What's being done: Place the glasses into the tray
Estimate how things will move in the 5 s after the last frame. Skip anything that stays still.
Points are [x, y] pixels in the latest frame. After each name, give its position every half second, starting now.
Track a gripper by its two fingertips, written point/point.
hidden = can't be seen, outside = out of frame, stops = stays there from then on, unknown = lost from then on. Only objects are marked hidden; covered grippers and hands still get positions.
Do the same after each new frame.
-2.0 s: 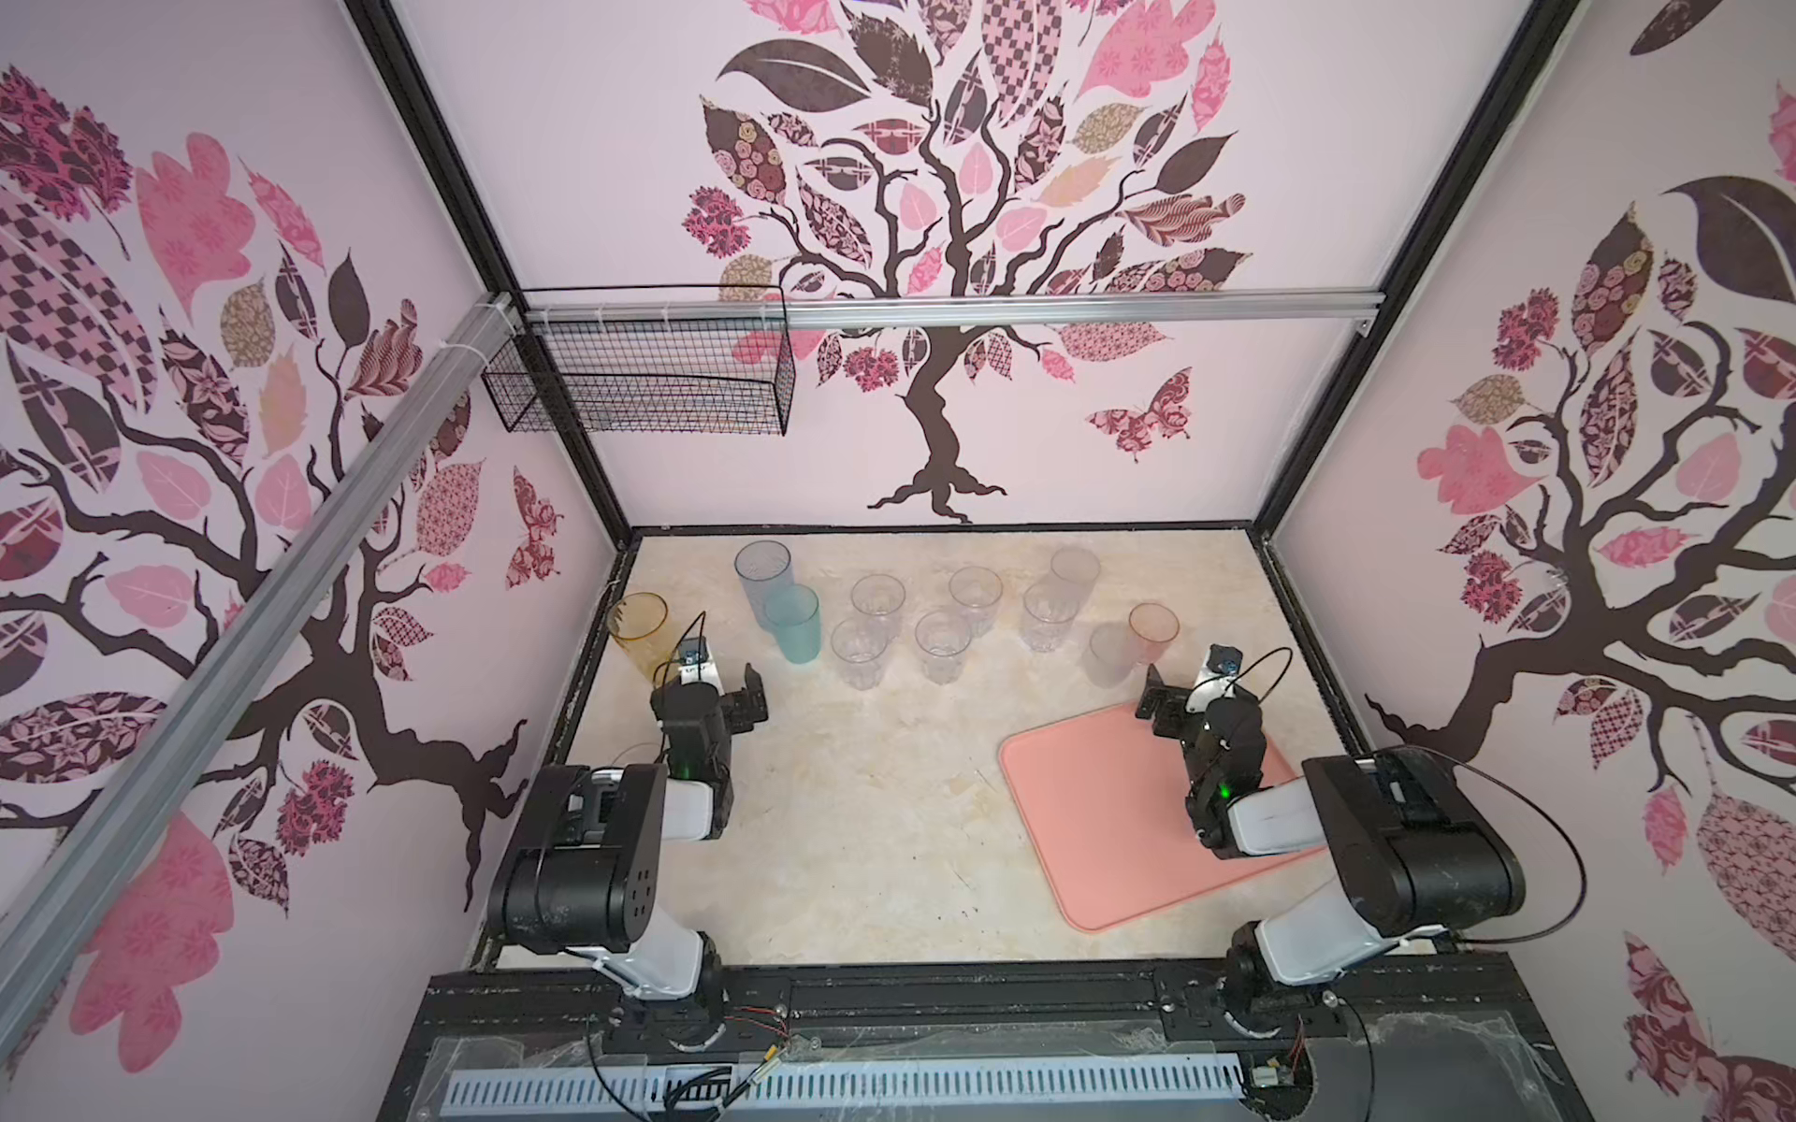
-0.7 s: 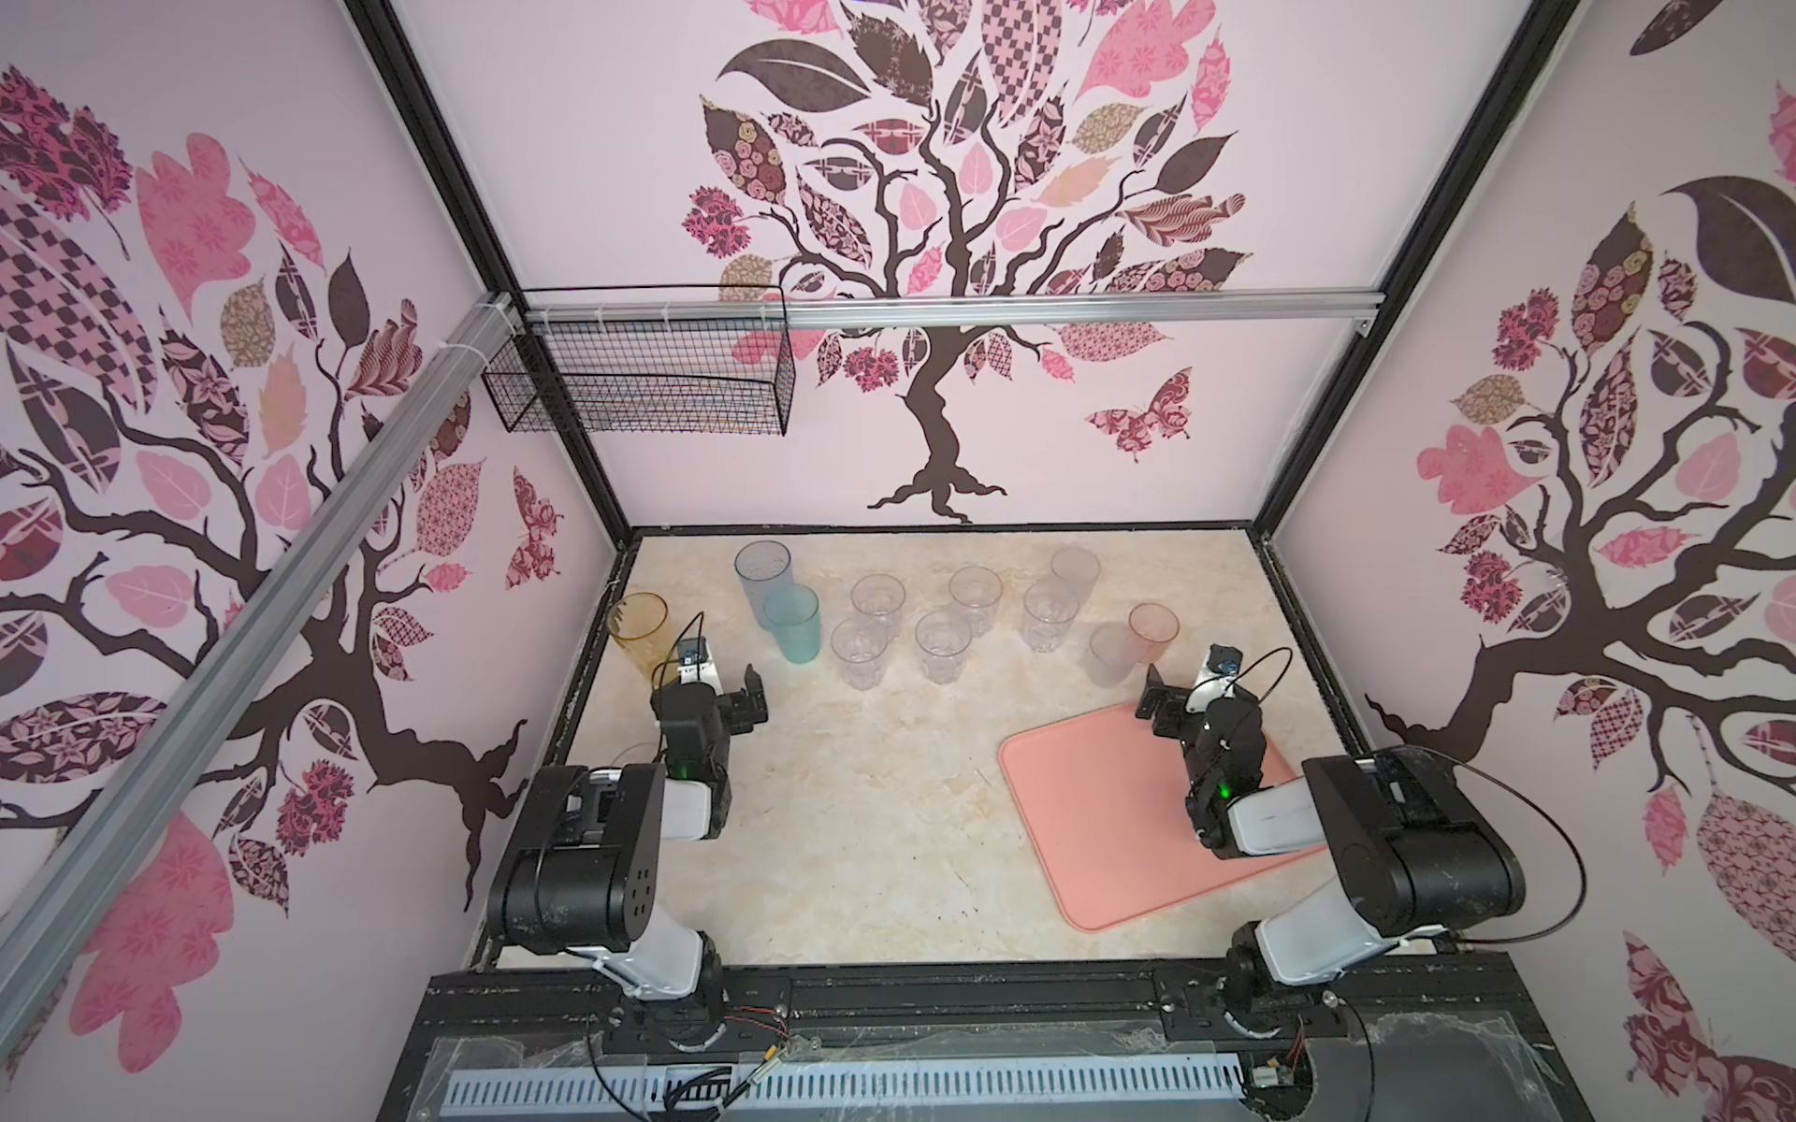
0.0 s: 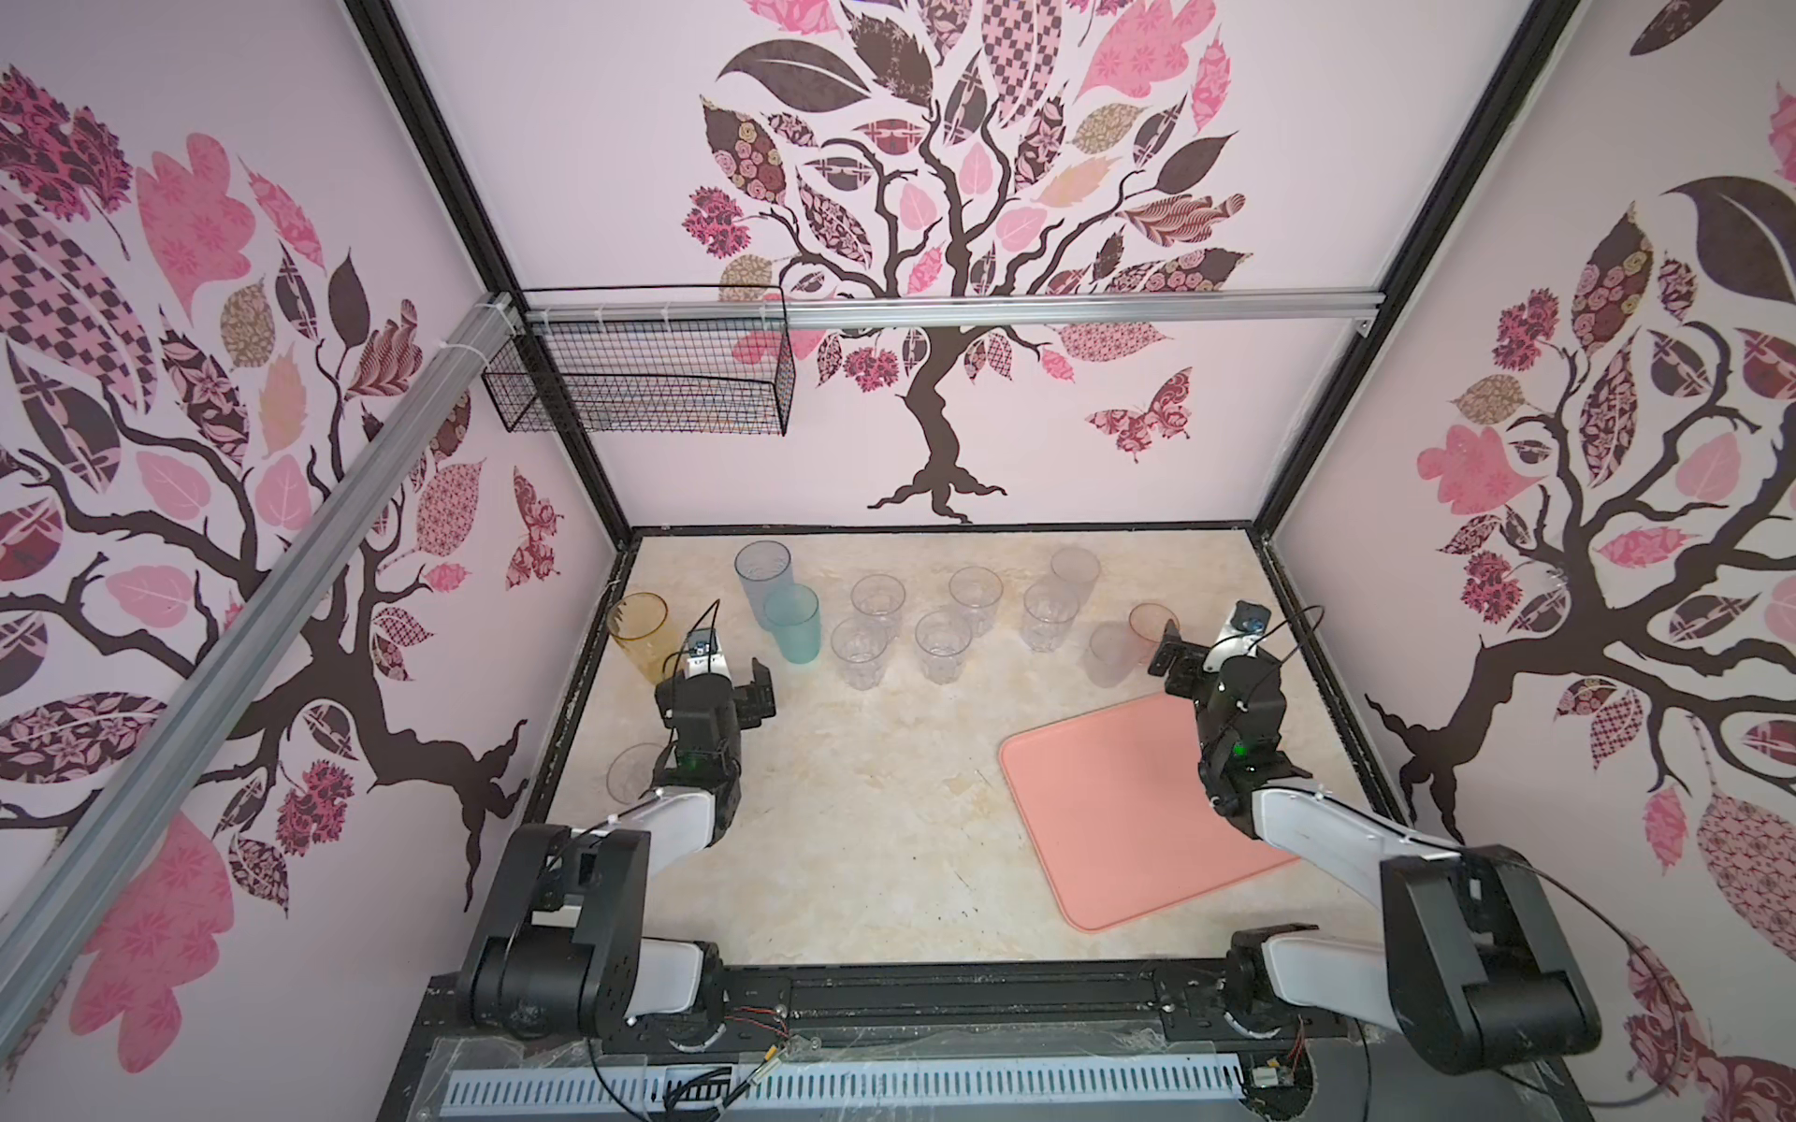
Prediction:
pink tray: [1156, 797] [1156, 797] [1156, 797] [1156, 797] [1156, 797] [1127, 807] [1076, 816] [1021, 808] stops
robot's left gripper: [685, 672]/[753, 661] [674, 664]/[746, 643] [659, 669]/[710, 635] [815, 721]/[866, 718] [841, 739]/[890, 740] [790, 732]/[841, 728] [755, 733]/[808, 724] [742, 739]/[795, 729] [721, 743]/[775, 731] [616, 675]/[667, 646] [582, 659]/[618, 626]
robot's right gripper: [1170, 623]/[1240, 639] [1168, 610]/[1202, 649] [1039, 779]/[1092, 795] [1027, 827]/[1060, 827] [1013, 819]/[1031, 819] [981, 797]/[985, 798] [928, 788]/[929, 788] [878, 777]/[879, 777] [853, 783]/[880, 784] [927, 786]/[955, 785] [969, 785]/[998, 785]

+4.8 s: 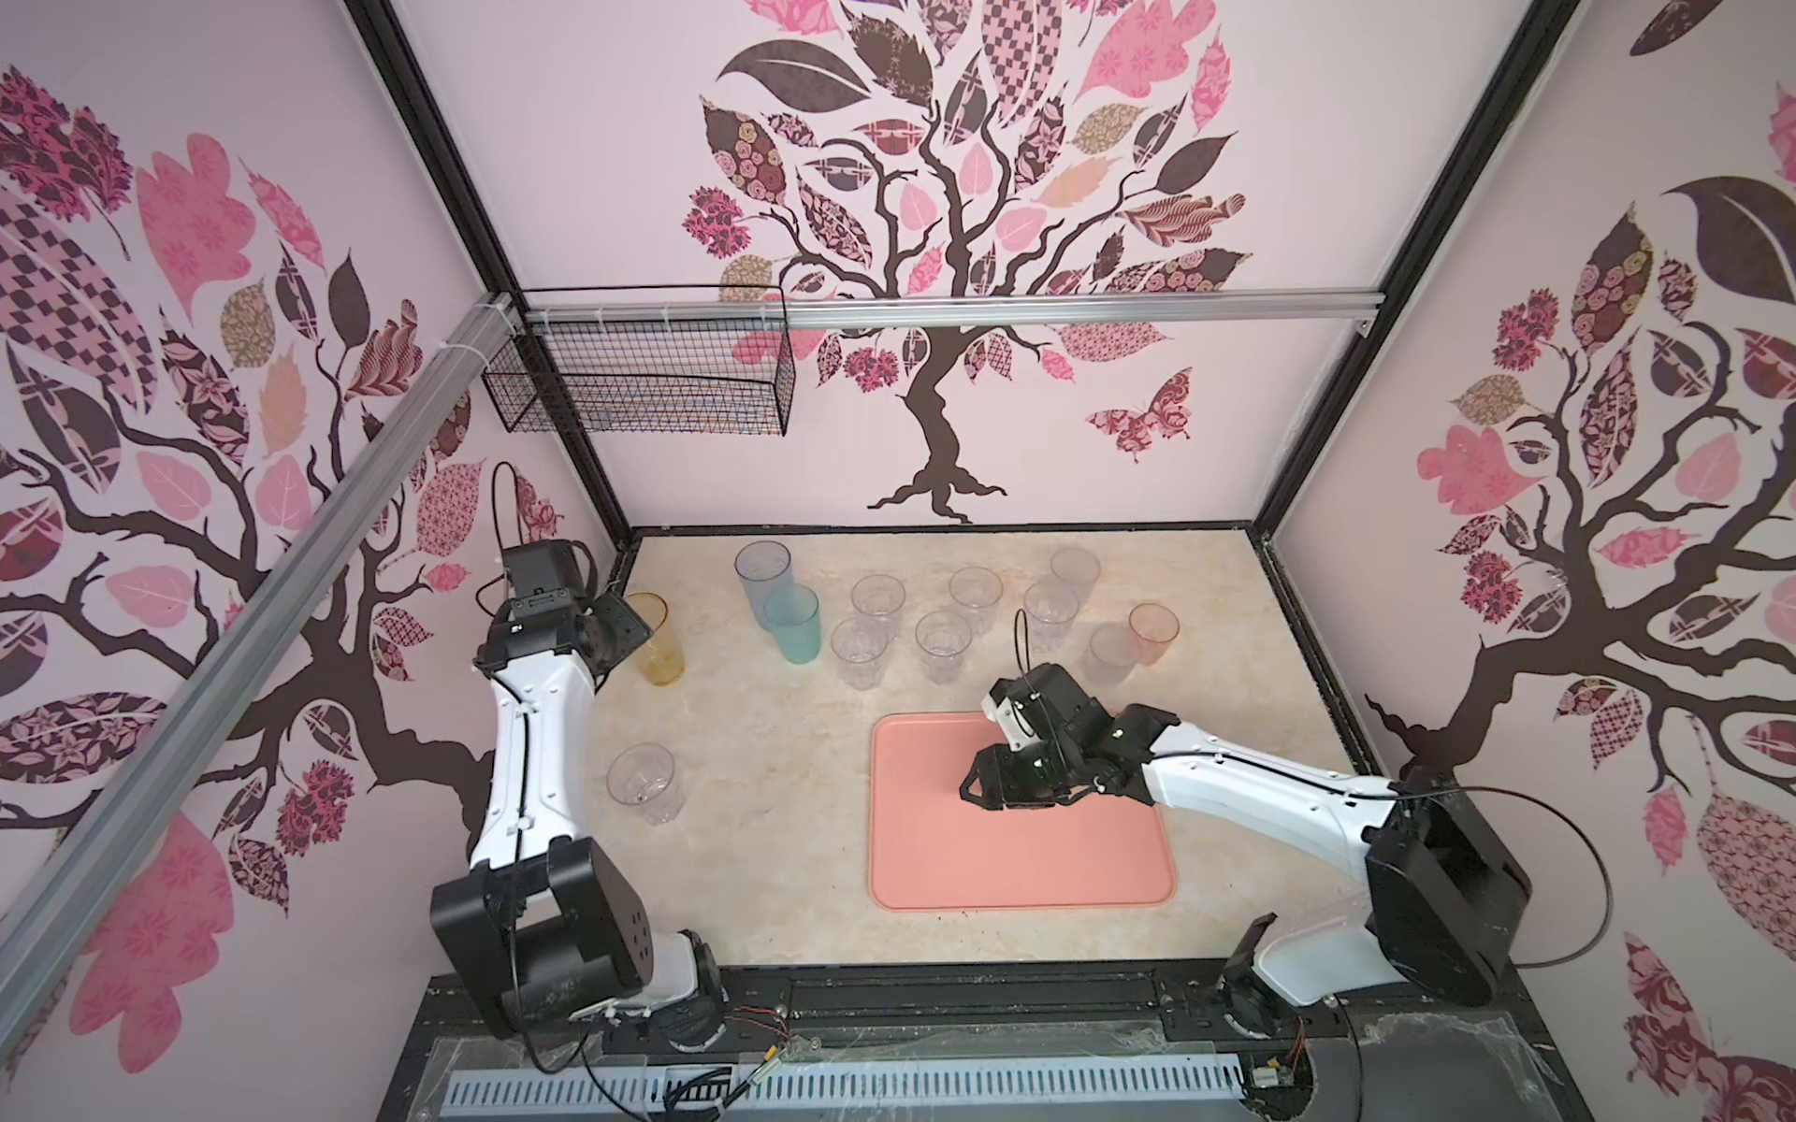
amber glass: [648, 637] [648, 637] [648, 637] [653, 632] [649, 606] [741, 621] [887, 715] stops
robot's left gripper: [591, 656]/[629, 624] [586, 645]/[619, 614] [604, 645]/[628, 623] [622, 645]/[628, 640] [614, 627]/[617, 624] [683, 607]/[686, 606] [850, 711]/[853, 712] [858, 733]/[861, 734] [864, 706]/[868, 707] [867, 696]/[870, 697] [858, 690]/[878, 695]
robot's right gripper: [962, 793]/[991, 794] [980, 806]/[1007, 807] [982, 811]/[1007, 812] [981, 809]/[1004, 810] [983, 809]/[1006, 810] [1000, 787]/[1022, 789] [1016, 769]/[1038, 772] [1020, 787]/[1041, 791] stops

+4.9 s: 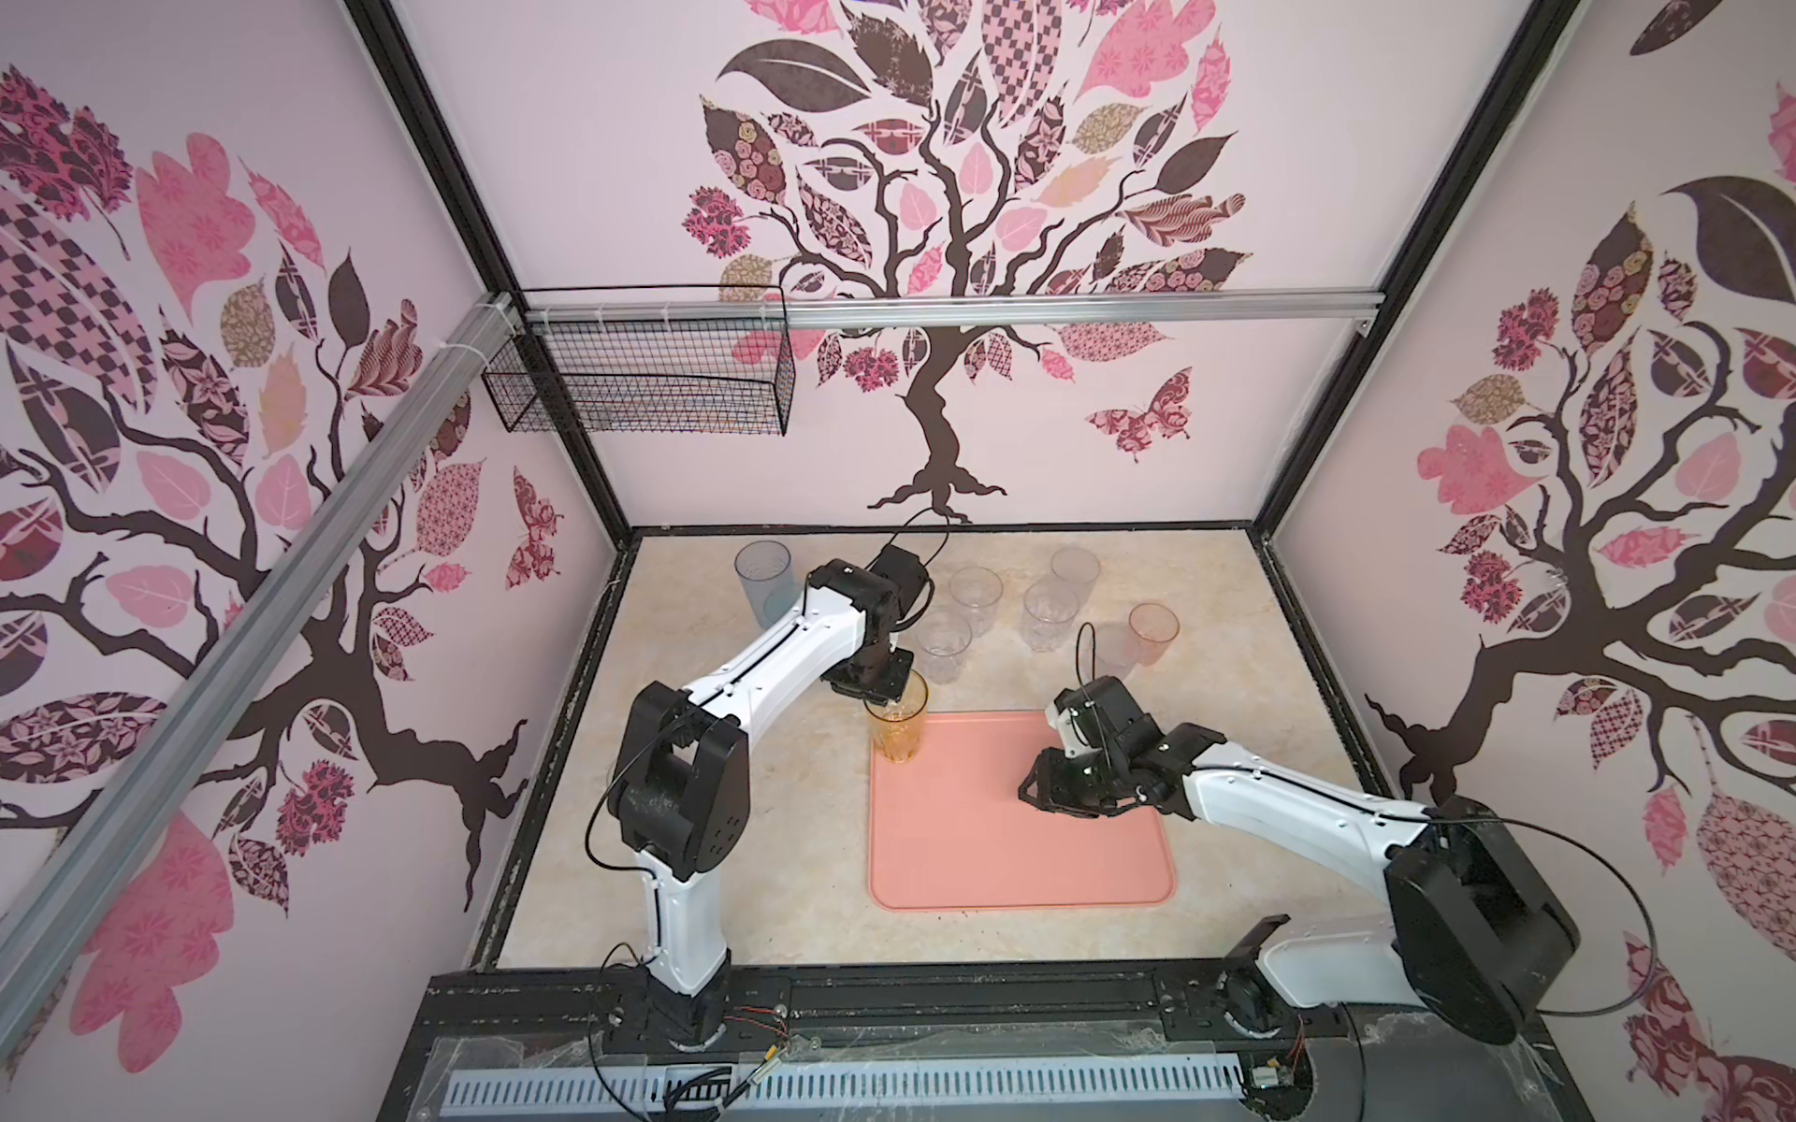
blue glass: [766, 583] [766, 583] [766, 583] [766, 583] [766, 583] [766, 583] [769, 572] [758, 543] [769, 526] [869, 572] [954, 675]
robot's left gripper: [860, 692]/[877, 697] [843, 656]/[873, 663] [696, 620]/[761, 608] [685, 615]/[718, 593] [713, 576]/[740, 557] [731, 574]/[749, 564] [734, 570]/[737, 568] [726, 555]/[729, 554] [712, 525]/[715, 524] [826, 549]/[829, 548] [937, 667]/[940, 669]
robot's right gripper: [1019, 794]/[1039, 799] [1015, 791]/[1039, 796] [1005, 780]/[1057, 786] [999, 774]/[1053, 780] [998, 776]/[1052, 782] [998, 776]/[1052, 783] [997, 777]/[1051, 783] [996, 777]/[1051, 784] [997, 778]/[1052, 785] [1002, 769]/[1059, 776] [1063, 737]/[1123, 755]

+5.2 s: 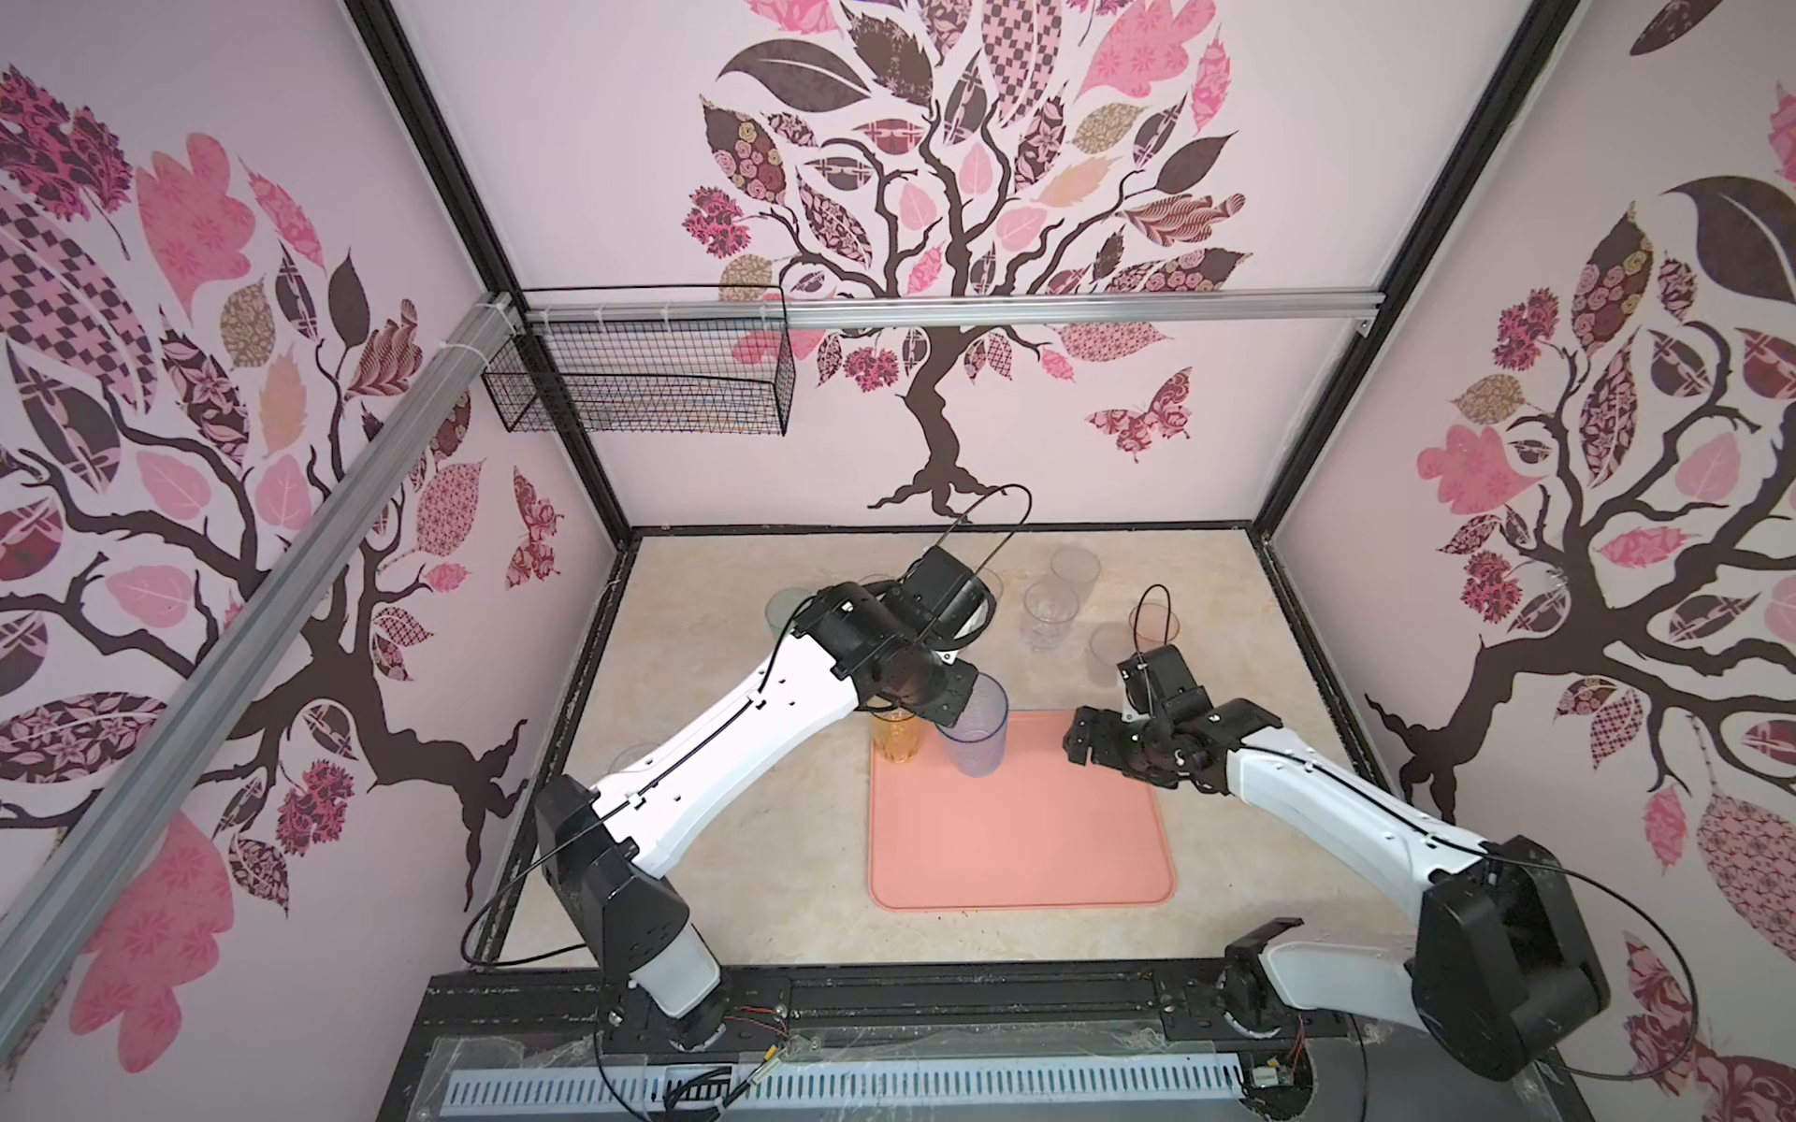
blue glass: [971, 724] [932, 769] [906, 771] stops
robot's left gripper: [939, 692]/[942, 693] [906, 737]/[908, 738] [879, 746]/[881, 747] [866, 744]/[869, 745] [866, 746]/[868, 747] [866, 751]/[873, 755] [851, 738]/[884, 753] [801, 691]/[851, 707] [720, 702]/[802, 701] [705, 695]/[775, 680] [674, 689]/[732, 660]
robot's right gripper: [1065, 743]/[1127, 761] [1053, 764]/[1109, 784] [1025, 777]/[1079, 792] [997, 796]/[1058, 798] [979, 812]/[1041, 799] [970, 809]/[1031, 796] [967, 810]/[1029, 796] [971, 802]/[1036, 789] [979, 786]/[1046, 768] [987, 762]/[1052, 750] [967, 749]/[1029, 738]

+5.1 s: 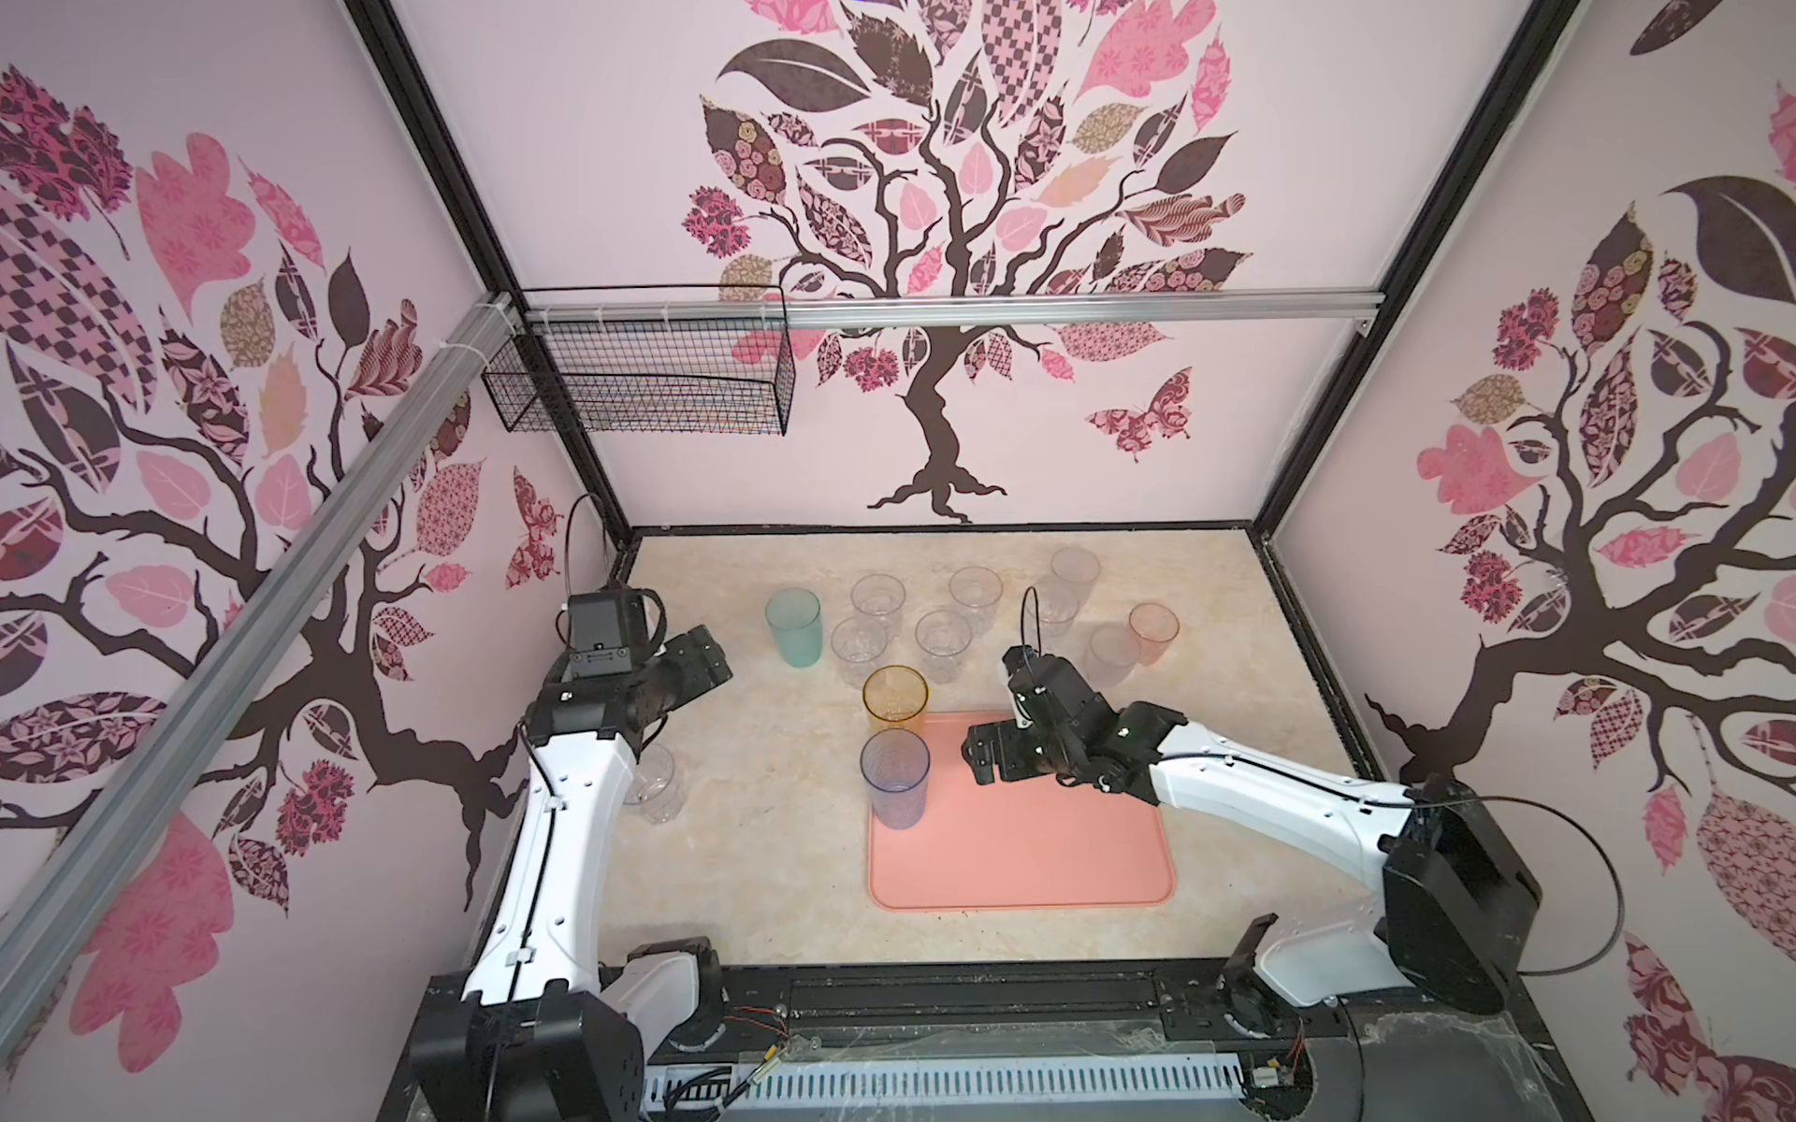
teal glass: [794, 626] [794, 626] [794, 626] [794, 626] [794, 626] [790, 621] [782, 582] [888, 649] [947, 778] [945, 839] [915, 849]
robot's left gripper: [665, 682]/[721, 652] [669, 661]/[724, 631] [722, 615]/[756, 598] [750, 623]/[773, 613] [759, 623]/[767, 620] [758, 625]/[760, 624] [732, 575]/[734, 575] [848, 632]/[849, 632] [941, 772]/[942, 773] [905, 820]/[907, 821] [883, 828]/[883, 828]
robot's right gripper: [963, 751]/[1026, 740] [949, 723]/[1010, 714] [952, 720]/[1014, 713] [953, 728]/[1014, 722] [951, 732]/[1011, 725] [951, 732]/[1011, 725] [955, 731]/[1017, 725] [1002, 720]/[1065, 719] [1046, 714]/[1110, 721] [1038, 721]/[1099, 730] [1033, 720]/[1091, 731]

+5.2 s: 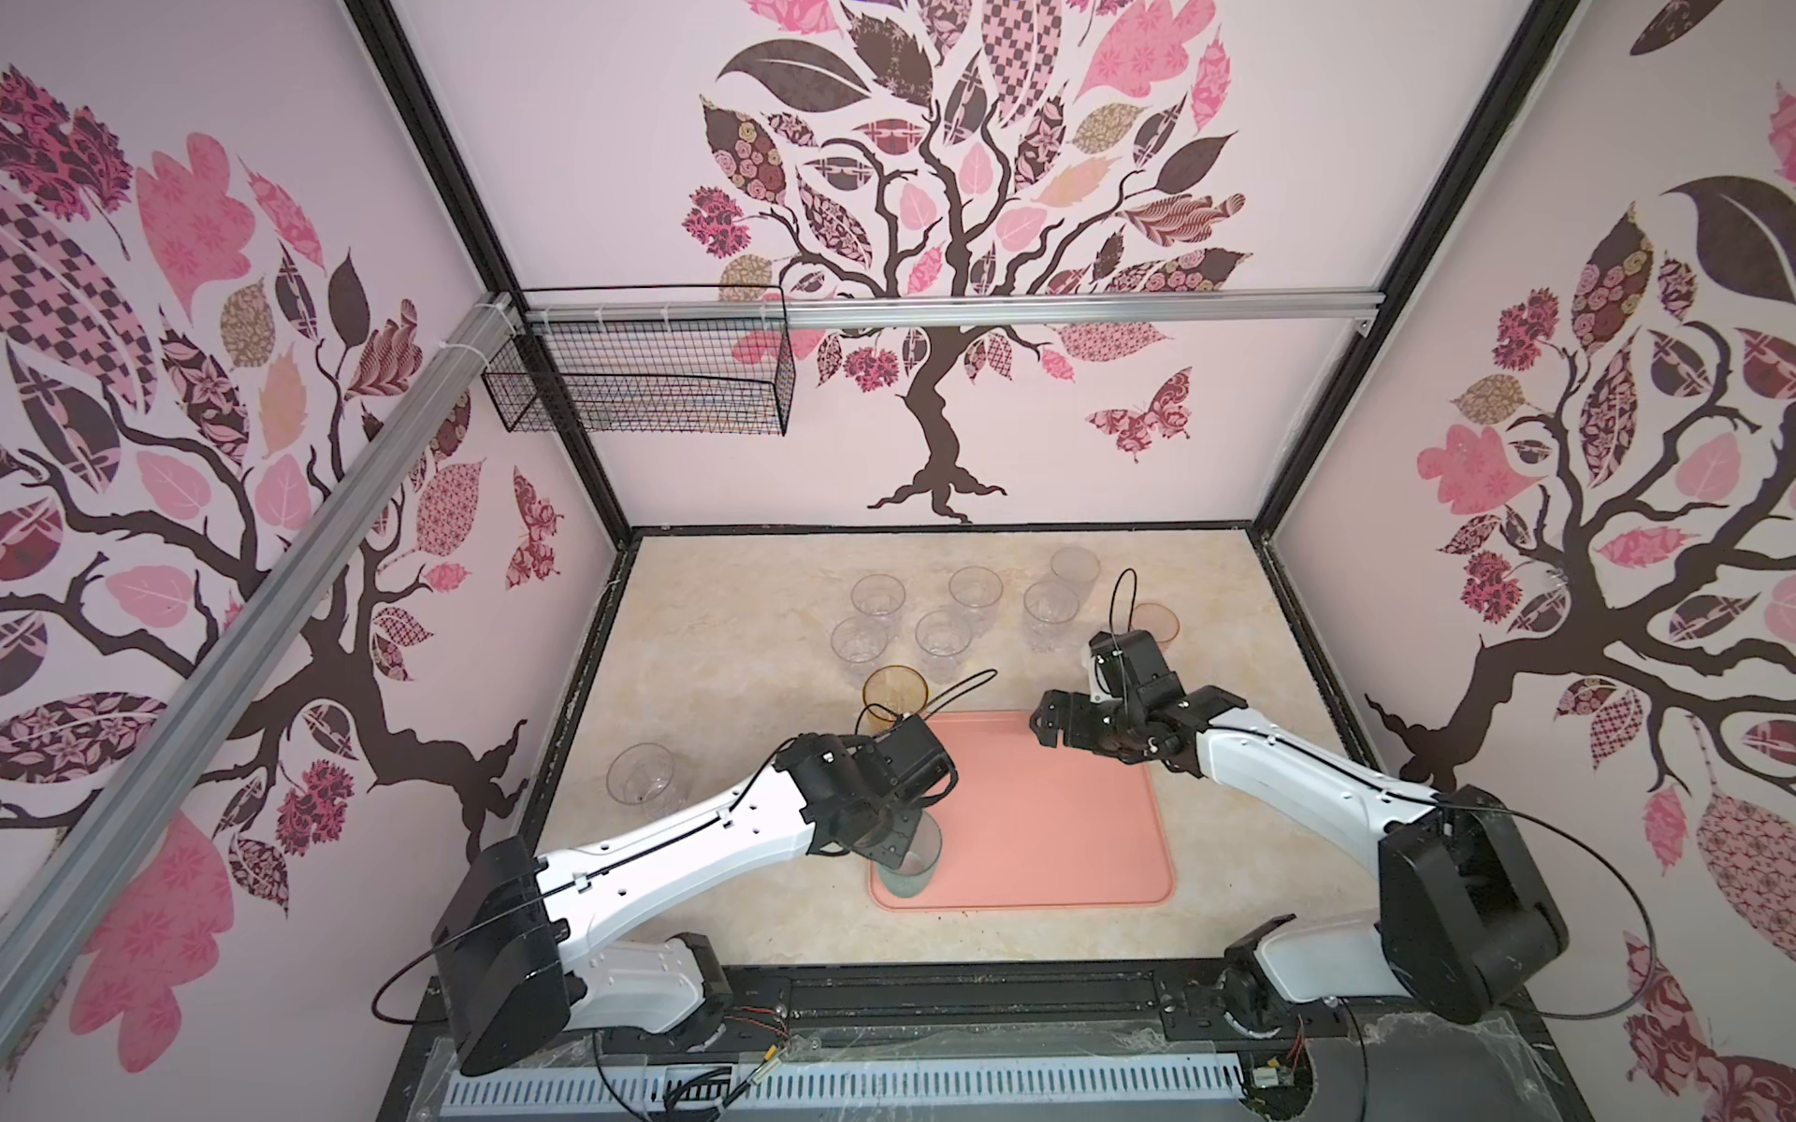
robot's left gripper: [879, 828]/[880, 829] [867, 824]/[879, 829] [856, 790]/[879, 801] [786, 724]/[819, 731] [723, 660]/[777, 649] [756, 659]/[802, 645] [766, 667]/[816, 650] [774, 674]/[824, 657] stops
robot's right gripper: [1031, 723]/[1090, 734] [1032, 727]/[1090, 739] [1031, 727]/[1089, 739] [1028, 696]/[1088, 706] [1046, 630]/[1109, 643] [1053, 607]/[1115, 625] [1031, 589]/[1093, 602] [1020, 595]/[1080, 603] [1024, 601]/[1081, 607] [1025, 606]/[1077, 610] [1004, 622]/[1063, 622]

